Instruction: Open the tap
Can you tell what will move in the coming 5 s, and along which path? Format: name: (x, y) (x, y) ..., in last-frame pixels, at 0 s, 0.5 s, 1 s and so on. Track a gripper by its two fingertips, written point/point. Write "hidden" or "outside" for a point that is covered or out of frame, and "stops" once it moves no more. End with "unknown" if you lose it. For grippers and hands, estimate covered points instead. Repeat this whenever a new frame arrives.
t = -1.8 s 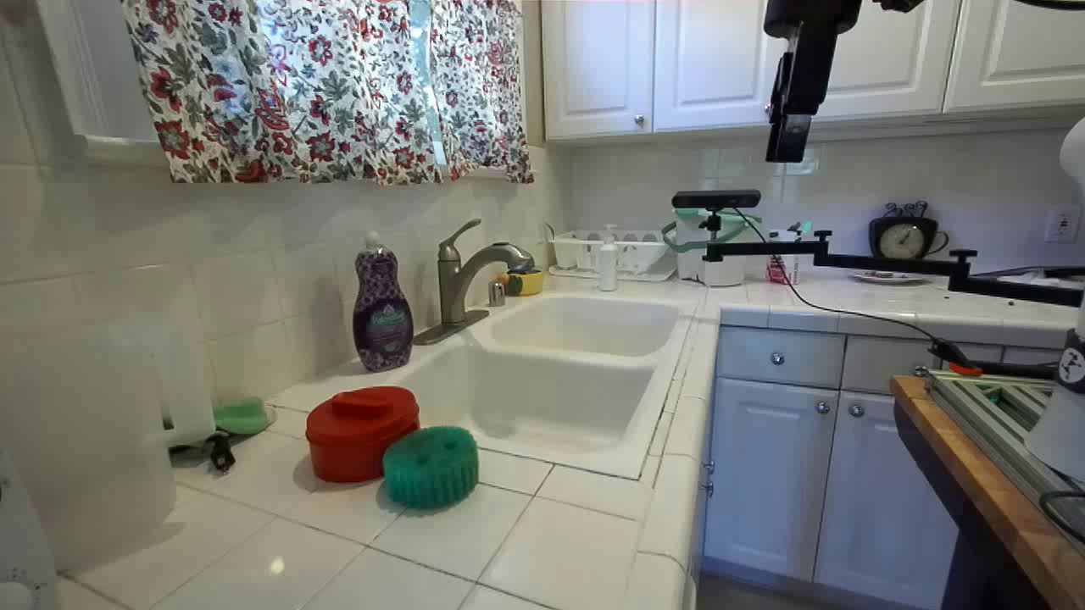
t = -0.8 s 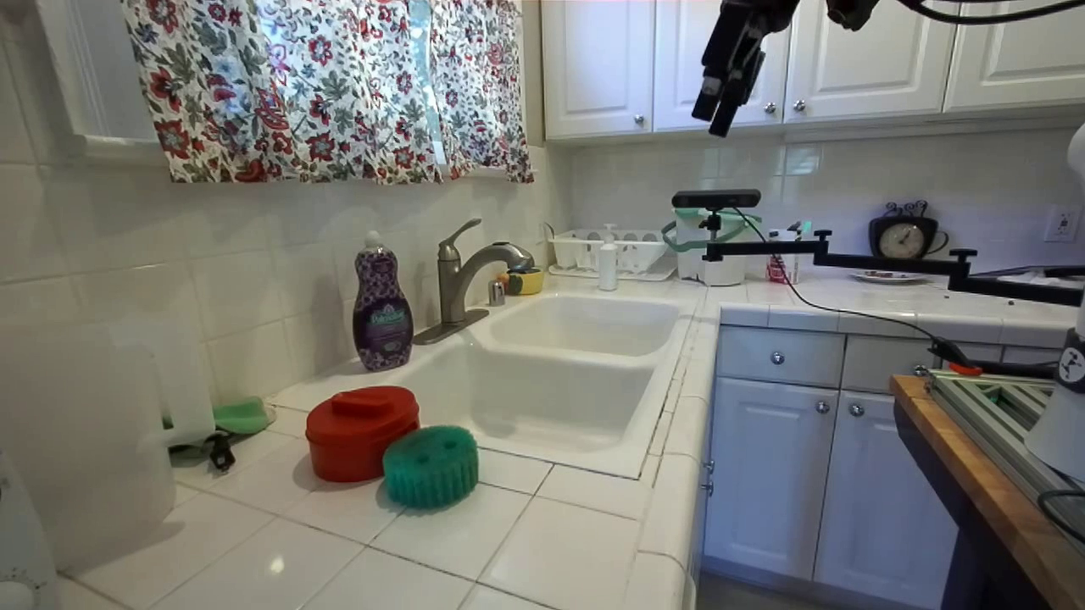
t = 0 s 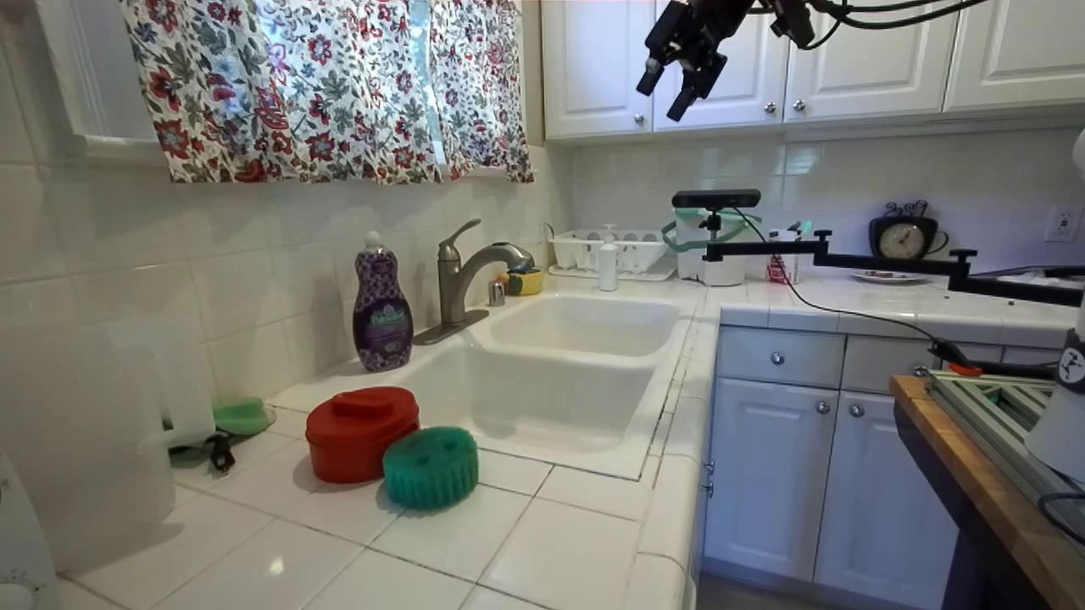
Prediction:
gripper: (671, 119)/(644, 96) (659, 113)/(628, 87) (631, 123)/(594, 98) (592, 121)/(555, 92) (570, 132)/(533, 106) (569, 137)/(532, 111) (560, 174)/(523, 150) (549, 182)/(514, 158) (550, 193)/(514, 170) (531, 208)/(498, 185) (503, 210)/(471, 185)

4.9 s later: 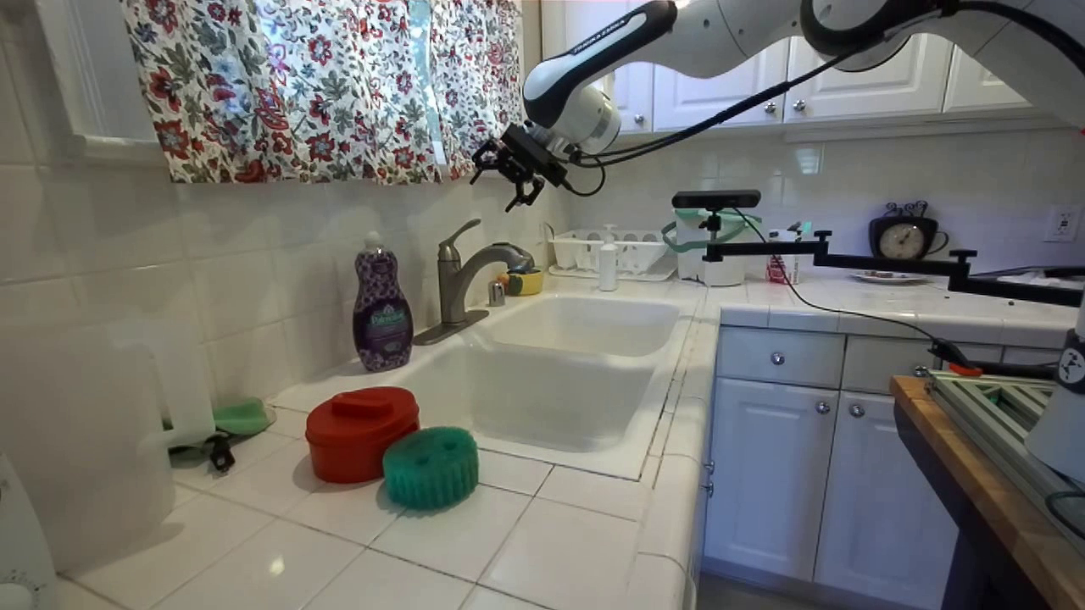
gripper: (505, 210)/(473, 185) (495, 218)/(462, 194) (489, 225)/(455, 201) (487, 225)/(454, 201) (485, 226)/(455, 205) (473, 222)/(463, 215) (483, 218)/(475, 214) (495, 208)/(486, 206) (507, 209)/(477, 202) (491, 216)/(469, 208) (480, 221)/(462, 213)

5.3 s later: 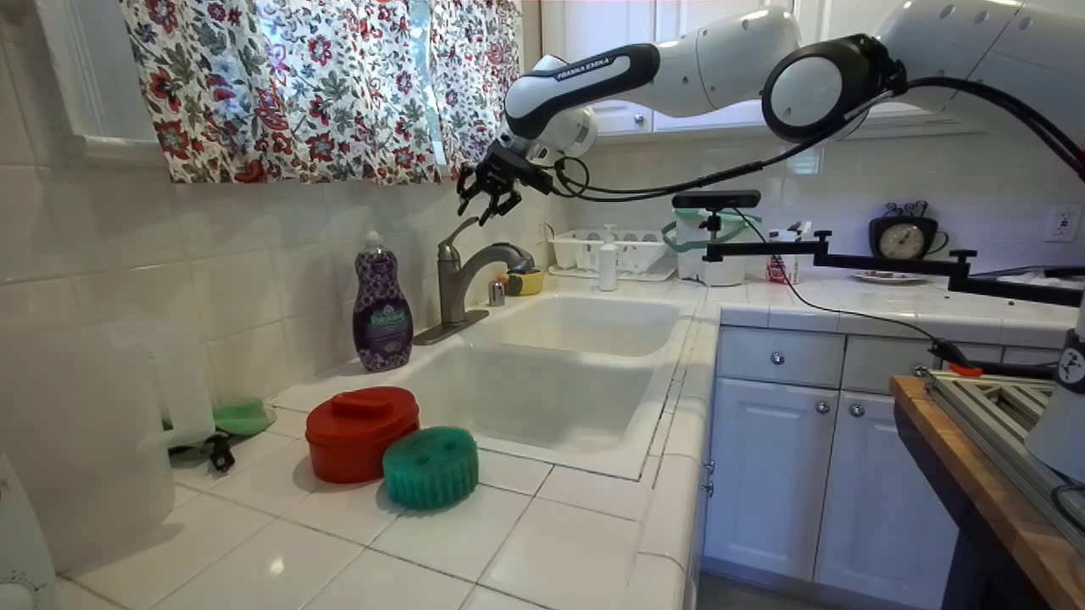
gripper: (479, 224)/(460, 215) (473, 220)/(464, 216) (473, 219)/(464, 215) (477, 201)/(469, 199) (485, 197)/(469, 195) (491, 206)/(465, 201) (484, 221)/(463, 215) (473, 222)/(457, 217) (461, 217)/(461, 217) (462, 221)/(461, 221) (493, 194)/(493, 194)

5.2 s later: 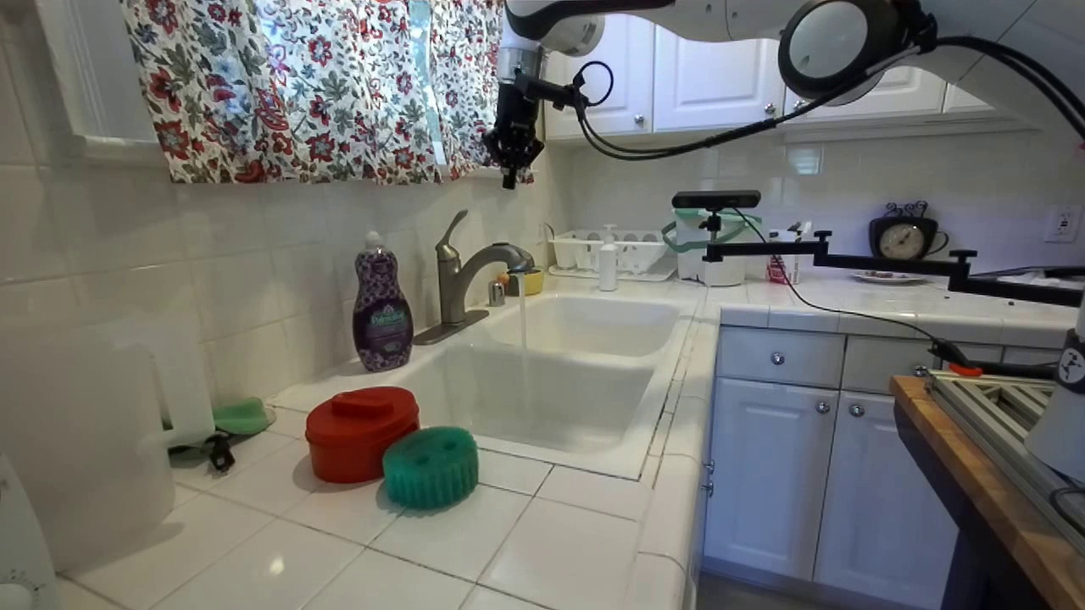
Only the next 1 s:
gripper: (509, 189)/(509, 189) (526, 199)/(526, 199) (534, 199)/(524, 201)

